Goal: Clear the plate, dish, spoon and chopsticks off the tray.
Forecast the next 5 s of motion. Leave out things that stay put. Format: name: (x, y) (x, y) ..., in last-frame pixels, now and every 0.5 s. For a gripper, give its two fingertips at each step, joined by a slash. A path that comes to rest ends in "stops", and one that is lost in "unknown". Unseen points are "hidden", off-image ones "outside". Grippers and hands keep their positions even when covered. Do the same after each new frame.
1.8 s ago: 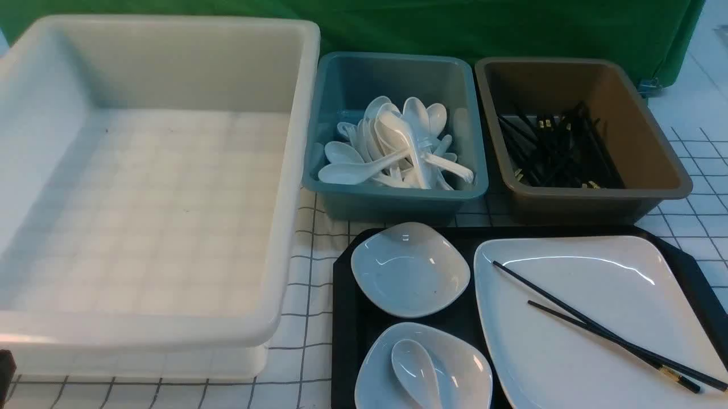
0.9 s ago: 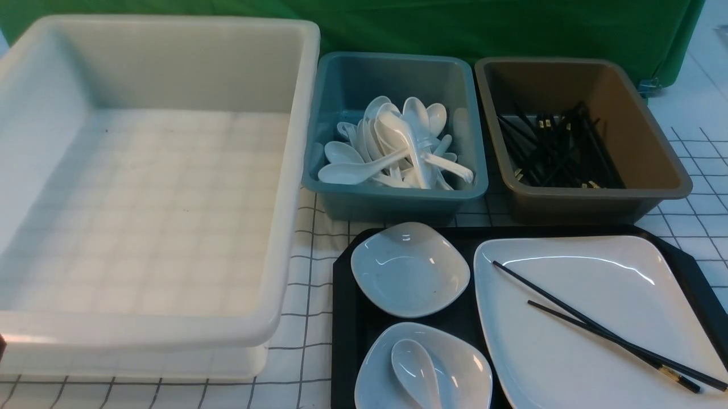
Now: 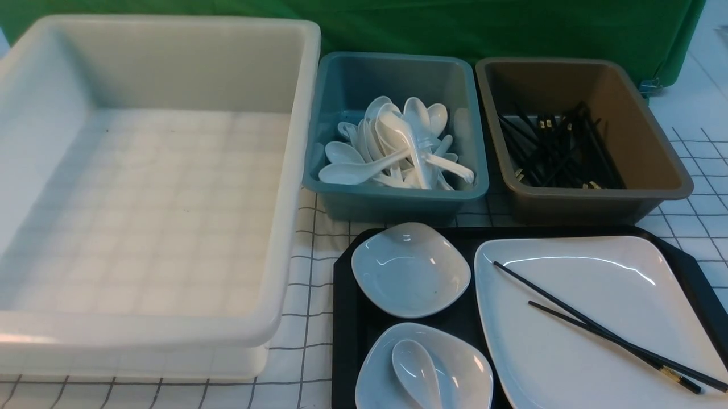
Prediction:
black chopstick: (612, 333) (612, 333) (612, 333) (612, 333) (611, 331) (604, 325) (577, 326) (539, 290) (545, 180) (582, 40) (592, 58)
black chopstick: (615, 342) (615, 342) (615, 342) (616, 342) (621, 345) (625, 350) (605, 355) (572, 326) (576, 227) (593, 91) (593, 102)
robot's left gripper: outside (90, 187)/(94, 186) (313, 248)/(313, 248) (449, 323)/(449, 323) (449, 313)/(450, 313) (449, 313)/(450, 313) (461, 296)/(462, 297) (475, 257)/(475, 258) (434, 193)/(435, 193) (446, 125)/(446, 125) (455, 120)/(456, 120)
robot's right gripper: outside outside (669, 294)/(669, 294) (617, 347)/(654, 329) (606, 345)/(619, 337) (613, 352)/(617, 350) (596, 347)/(600, 345) (550, 320)/(553, 318) (545, 193)/(548, 192) (579, 62)/(583, 62) (597, 29)/(600, 29)

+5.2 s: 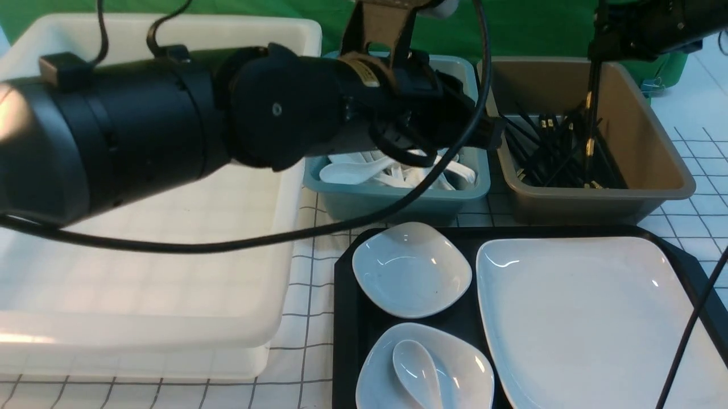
black chopstick: (596, 66) (570, 138) (565, 152) stops
black chopstick: (593, 107) (556, 145) (548, 153) stops
white soup spoon: (421, 384) (421, 384) (421, 384) hidden hidden hidden hidden (428, 398) (403, 187) (369, 128) hidden
small white dish: (423, 379) (423, 379) (423, 379) (423, 379) (423, 379) (432, 378) (440, 381) stops
robot's left gripper: (468, 109)/(469, 109) (461, 173)/(462, 173) (440, 373)/(440, 373) outside outside outside outside (446, 357)/(455, 360) (425, 70)/(434, 70) (377, 87)/(399, 86) (408, 125)/(412, 126)
robot's right gripper: (593, 54)/(597, 55) (572, 102)/(596, 112) (625, 74)/(629, 74) (663, 141)/(676, 138) (681, 127)/(696, 122) (681, 126)/(698, 121) (681, 128)/(698, 122) (695, 119)/(713, 113) (706, 86)/(706, 86) (669, 81)/(669, 81) (669, 114)/(669, 113)

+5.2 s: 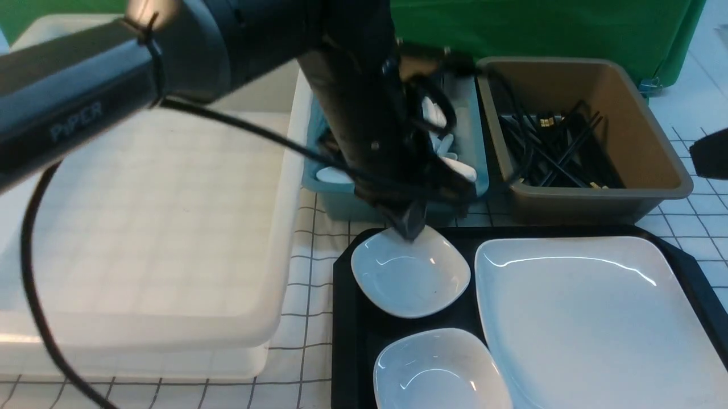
small white dish: (442, 384) (442, 384) (440, 387) (430, 400) (329, 270) (212, 130) (190, 247) (193, 258) (196, 265) stops
robot's left gripper: (419, 208)/(419, 209) (411, 324)/(432, 352) (395, 344)/(423, 384) (398, 376)/(406, 386) (428, 208)/(430, 210) (160, 114)/(162, 114) (143, 243)/(160, 236) (95, 234)/(123, 226) (427, 188)/(434, 193) (429, 273)/(457, 317) (424, 296)/(440, 328)
robot's right gripper: (695, 157)/(696, 156) (694, 181)/(695, 180) (677, 224)/(678, 223) (678, 232)/(679, 232) (671, 208)/(673, 207) (571, 153)/(572, 151) (480, 168)/(481, 166) (488, 165)/(489, 164) (691, 161)/(693, 160) outside (678, 236)/(679, 234)

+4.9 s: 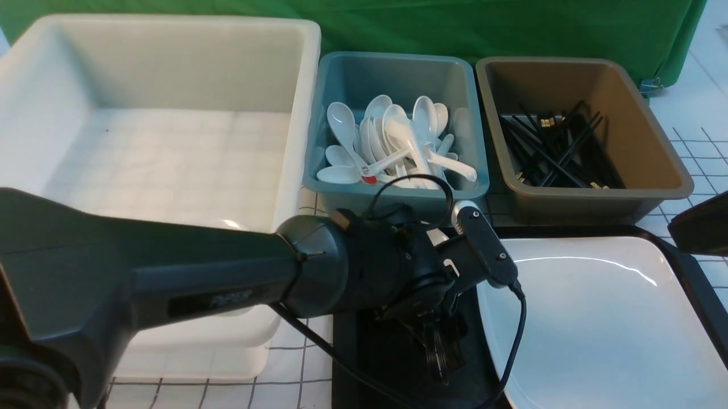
small white dish: (407, 265) (404, 248) hidden (154, 214) (161, 226) (174, 246) (179, 254) hidden hidden hidden (179, 254)
large white square plate: (598, 329) (598, 329) (598, 329) (598, 329) (598, 329) (598, 329) (598, 329) (598, 329) (598, 329) (586, 324) (563, 313)
robot's left gripper: (422, 296)/(442, 332) (432, 289)/(434, 292) (381, 91)/(384, 94) (166, 190)/(169, 191) (213, 232)/(226, 236) (227, 183)/(262, 195) (471, 230)/(474, 231) (460, 245)/(503, 251) (476, 253)/(521, 257) (496, 262)/(504, 263) (498, 208)/(500, 208)
robot's right gripper: (679, 237)/(680, 235) (674, 221)/(676, 219) (669, 188)/(670, 187) (611, 147)/(613, 146) (436, 102)/(438, 100) (504, 92)/(505, 90) (724, 119)/(727, 118) outside outside outside outside

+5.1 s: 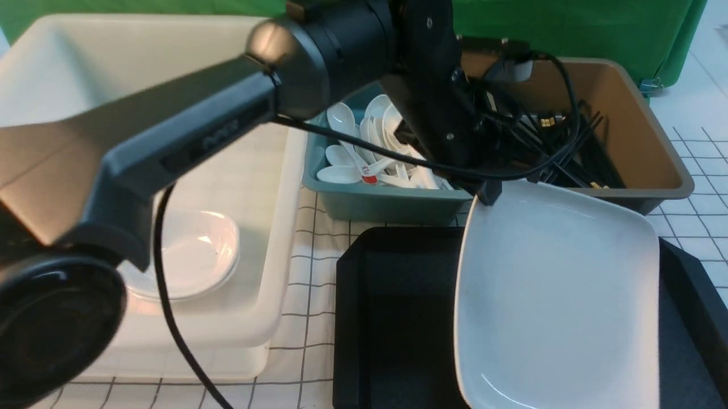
large white square plate: (559, 311) (492, 194) (339, 61) (176, 24) (177, 83) (177, 142) (178, 154) stops
robot's left gripper: (492, 191)/(494, 191) (457, 75)/(460, 76) outside outside (64, 98)/(65, 96) (48, 137)/(59, 128) (43, 175)/(64, 161) (83, 70)/(83, 70) (198, 128)/(198, 128) (126, 285)/(126, 285) (113, 276)/(114, 277)
robot's right gripper: outside outside (662, 70)/(663, 69) (400, 20)/(401, 20) (367, 18)/(368, 18) (363, 2)/(364, 2) outside outside outside outside outside

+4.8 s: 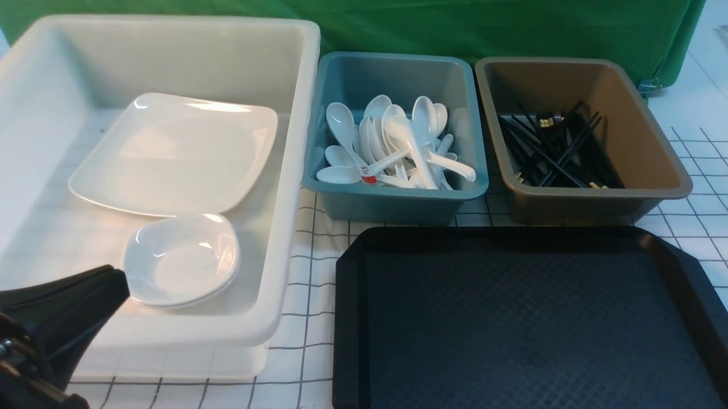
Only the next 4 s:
robot's left gripper: (119, 280)/(120, 280) (109, 275)/(110, 276) (58, 288)/(59, 288) (9, 360)/(11, 360) stops

